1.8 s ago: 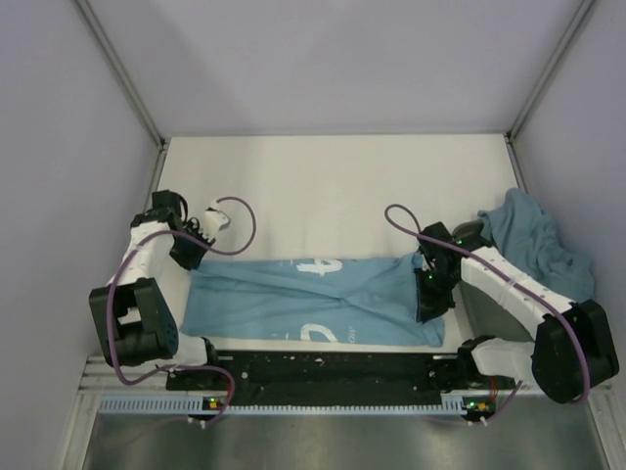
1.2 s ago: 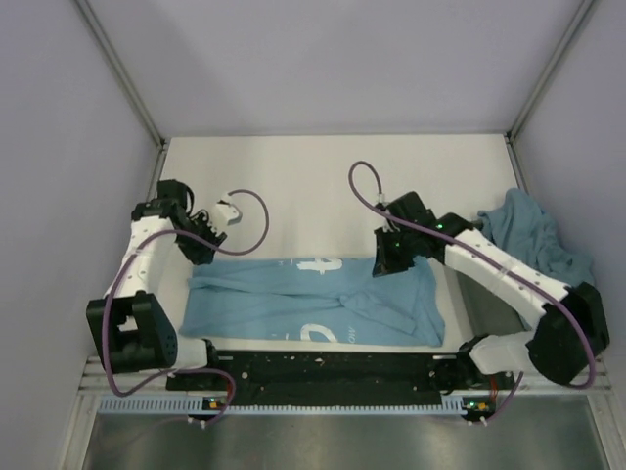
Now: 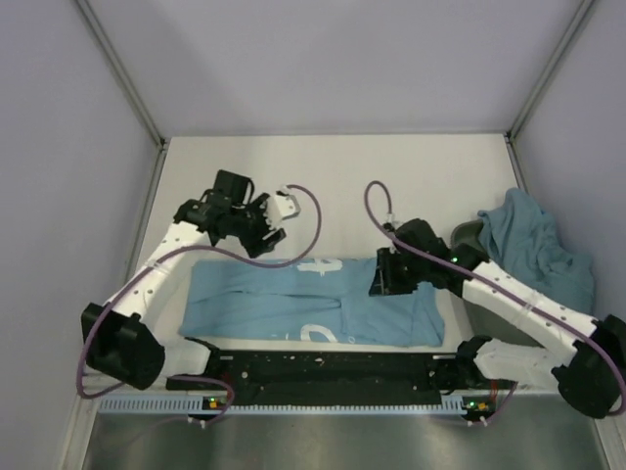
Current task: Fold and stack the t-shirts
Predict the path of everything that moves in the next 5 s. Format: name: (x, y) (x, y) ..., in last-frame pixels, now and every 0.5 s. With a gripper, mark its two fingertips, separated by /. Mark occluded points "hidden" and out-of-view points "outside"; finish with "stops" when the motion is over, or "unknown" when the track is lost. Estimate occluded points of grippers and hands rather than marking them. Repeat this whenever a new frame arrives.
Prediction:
blue t-shirt with white lettering: (314, 301) (314, 301) (314, 301) (314, 300) (314, 300) (303, 255) (306, 254) (321, 252) (326, 252) (326, 252) (328, 245)
robot's left gripper: (265, 230)/(273, 250) (343, 322)/(334, 346) (351, 322)/(347, 332) (336, 303)/(331, 324) (242, 259)/(247, 267) (206, 263)/(219, 274) (207, 283)/(218, 294) (241, 302)/(244, 315) (256, 313)/(256, 330) (260, 322)/(255, 343) (257, 318)/(250, 340)
robot's right gripper: (370, 293)/(379, 293) (402, 331)/(415, 335) (410, 343)/(410, 343) (408, 293)/(422, 298) (415, 271)/(417, 271) (364, 177)/(373, 180) (398, 189)/(412, 191) (396, 193)/(397, 194) (398, 164)/(422, 169) (347, 284)/(346, 251) (338, 364)/(322, 335)

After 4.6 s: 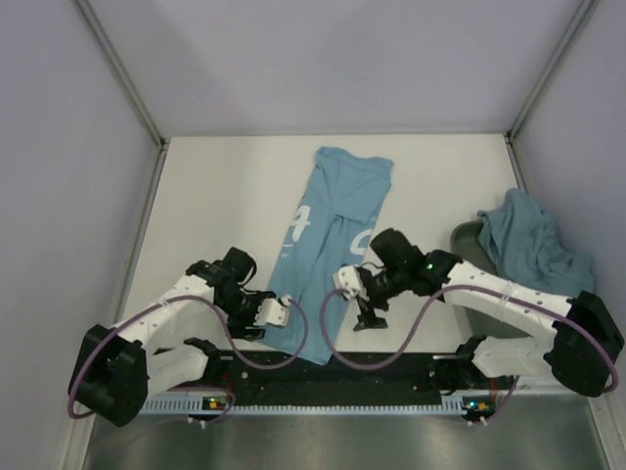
blue t-shirt with white lettering: (326, 252) (329, 242) (332, 233) (335, 223) (335, 218) (335, 213) (335, 212) (335, 212) (336, 212) (339, 214) (338, 229)
robot's left gripper: (260, 319)/(254, 341) (257, 318)/(250, 339) (256, 310)/(256, 310) (283, 233)/(283, 233) (298, 202)/(298, 202) (296, 203)/(296, 203) (282, 159)/(292, 170) (288, 237)/(288, 255) (289, 244)/(288, 261) (287, 252)/(286, 260) (279, 266)/(279, 266)
robot's right gripper: (353, 329)/(342, 296) (332, 363)/(318, 340) (324, 344)/(323, 343) (349, 260)/(350, 260) (359, 226)/(359, 225) (364, 224)/(365, 223) (393, 192)/(400, 186) (347, 279)/(348, 259) (347, 277)/(347, 272) (351, 278)/(351, 277) (356, 288)/(356, 288)

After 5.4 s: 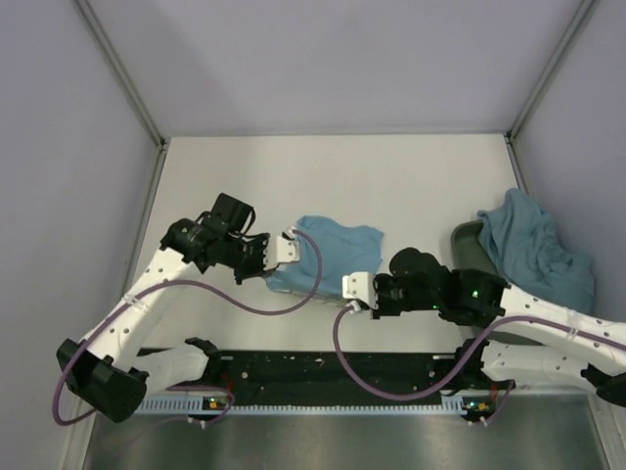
blue t-shirt with white lettering: (327, 258) (332, 263) (329, 255) (325, 249) (325, 249) (326, 249) (326, 249) (326, 250) (321, 250) (313, 250) (306, 250)
robot's left gripper: (269, 274)/(269, 274) (296, 223)/(296, 223) (296, 217)/(296, 217) (277, 186)/(284, 194) (290, 224)/(295, 228) (280, 245)/(284, 248) (288, 242)/(292, 246) (286, 268)/(289, 271) (270, 242)/(280, 250) (283, 247)/(295, 249) (277, 247)/(277, 247)
robot's right gripper: (360, 298)/(360, 297) (380, 247)/(380, 246) (375, 233)/(375, 233) (383, 204)/(389, 199) (364, 221)/(366, 221) (365, 235)/(366, 235) (367, 217)/(370, 217) (358, 289)/(359, 289) (366, 281)/(372, 280) (378, 269)/(389, 268) (387, 265)/(398, 264)

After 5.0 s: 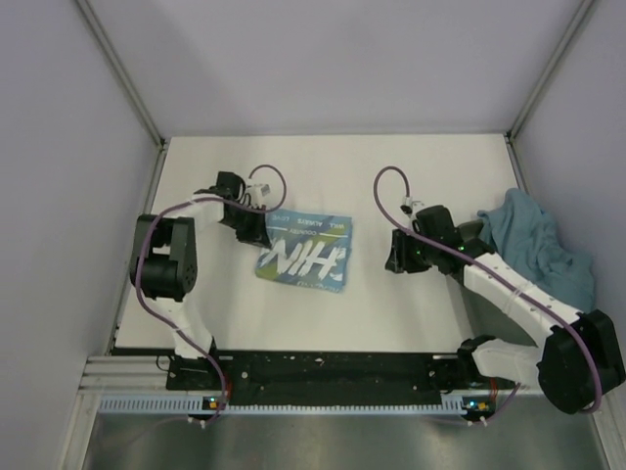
blue t-shirt with white lettering: (305, 250) (228, 242) (189, 238) (185, 239) (185, 239) (185, 240) (185, 240) (180, 252) (183, 285) (183, 296) (182, 294)
robot's left gripper: (270, 247)/(270, 247) (185, 242)/(185, 242) (149, 241)/(151, 241) (143, 219)/(151, 222) (188, 197)/(189, 197) (186, 211)/(187, 212) (191, 235)/(192, 235) (185, 254)/(186, 254) (175, 290)/(178, 290) (206, 270)/(219, 280) (221, 278)/(231, 287)
robot's right gripper: (387, 266)/(399, 264) (395, 268)/(407, 265) (400, 266)/(412, 264) stops

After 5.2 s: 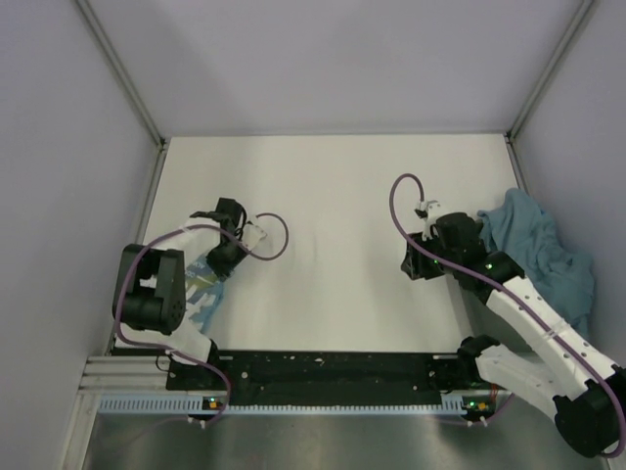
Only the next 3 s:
blue t-shirt with white lettering: (181, 292) (174, 282) stops
robot's left gripper: (225, 279)/(226, 279) (212, 255)/(212, 255) (208, 244)/(227, 250) (240, 235)/(261, 257) (246, 252)/(269, 270) stops
robot's right gripper: (403, 266)/(416, 262) (404, 266)/(417, 262) (403, 267)/(419, 262) (404, 257)/(438, 250) (425, 251)/(462, 251) stops

